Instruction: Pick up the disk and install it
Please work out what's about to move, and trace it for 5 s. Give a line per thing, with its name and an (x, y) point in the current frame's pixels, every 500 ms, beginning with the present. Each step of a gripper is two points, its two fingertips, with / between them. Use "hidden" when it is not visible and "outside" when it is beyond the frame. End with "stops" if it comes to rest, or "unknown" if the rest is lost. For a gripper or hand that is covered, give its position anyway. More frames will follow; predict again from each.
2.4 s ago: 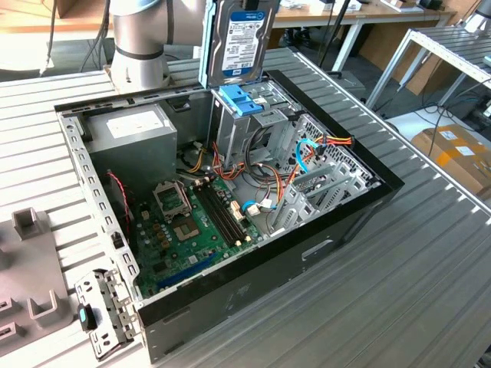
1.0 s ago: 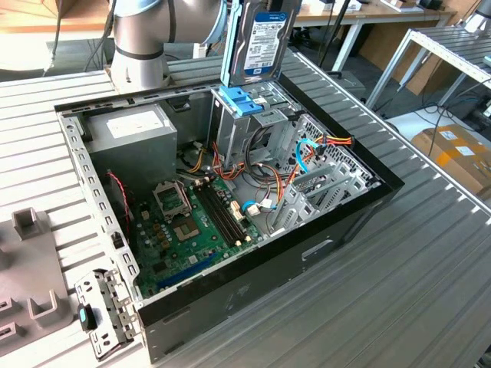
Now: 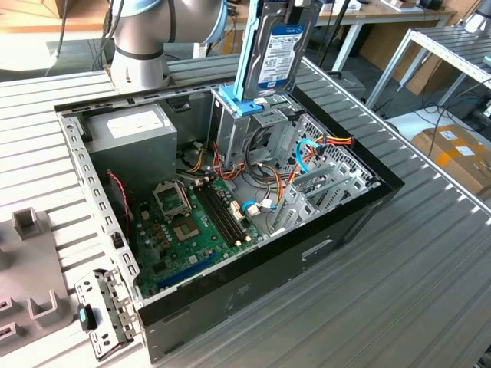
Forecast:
hard disk in blue caddy: (278, 48) (284, 54) (291, 60) (298, 66) (305, 72) (312, 81) (320, 89) (328, 98) (336, 105) (340, 110) (345, 111)
gripper: (279, 13)/(290, 22) (285, 17)/(296, 26) (294, 24)/(306, 34) (302, 30)/(314, 40) (309, 36)/(322, 46) (321, 44)/(333, 55) (330, 51)/(343, 62) (341, 60)/(355, 72) (349, 68)/(364, 80) (355, 73)/(370, 85) (357, 73)/(373, 85)

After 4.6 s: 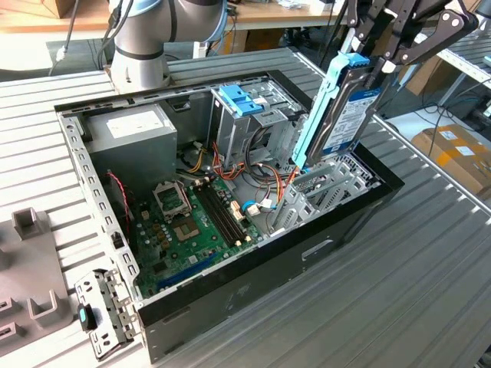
hard disk in blue caddy: (341, 111) (346, 111) (349, 113) (350, 117) (352, 122) (349, 128) (345, 133) (343, 137) (342, 139) stops
gripper: (355, 73)/(370, 85) (360, 72)/(375, 84) (366, 74)/(381, 86) (369, 81)/(384, 93) (367, 85)/(382, 97) (363, 93)/(377, 105) (359, 100)/(373, 112) (357, 102)/(371, 114) (356, 104)/(370, 117) (354, 106)/(368, 118) (353, 107)/(367, 119)

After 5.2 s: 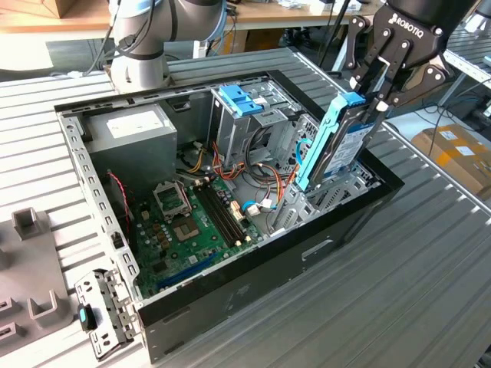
hard disk in blue caddy: (339, 142) (339, 142) (337, 144) (335, 146) (332, 152) (329, 157) (325, 162) (321, 168) (318, 173) (315, 179) (314, 181)
gripper: (353, 107)/(367, 119) (353, 107)/(366, 119) (351, 110)/(364, 122) (349, 113)/(362, 125) (345, 120)/(358, 132) (342, 126)/(354, 138) (338, 132)/(350, 144) (334, 139)/(346, 151) (331, 146)/(342, 157) (328, 151)/(339, 162) (325, 155)/(336, 166)

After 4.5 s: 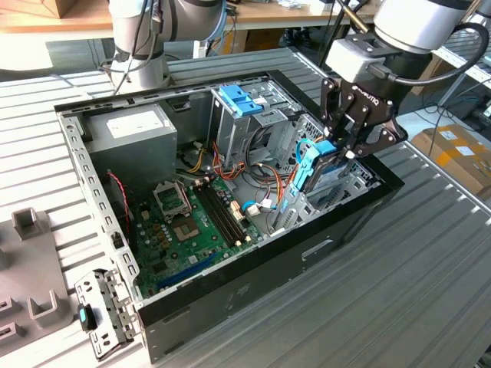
hard disk in blue caddy: (315, 179) (314, 181) (313, 182) (311, 188) (309, 193) (307, 198) stops
gripper: (328, 151)/(339, 162) (325, 155)/(336, 166) (325, 155)/(336, 166) (323, 152)/(339, 169) (322, 150)/(341, 170) (320, 153)/(339, 173) (320, 154)/(338, 174) (320, 154)/(338, 174) (318, 151)/(336, 170) (314, 146)/(332, 165) (312, 143)/(330, 161)

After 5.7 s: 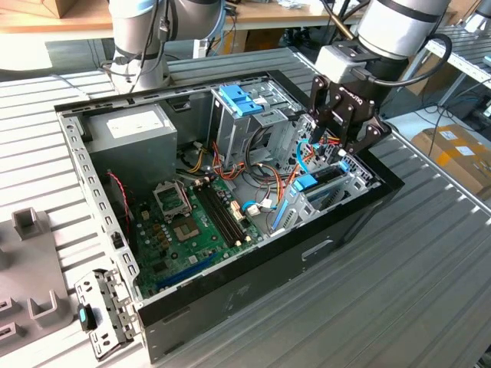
gripper: (315, 142)/(332, 160) (316, 142)/(333, 161) (316, 142)/(334, 160) (316, 142)/(334, 160) (318, 143)/(332, 159) (321, 148)/(328, 156) (323, 150)/(326, 153) (322, 150)/(325, 152) (323, 149)/(326, 152) (323, 152)/(325, 154) (324, 154)/(326, 157)

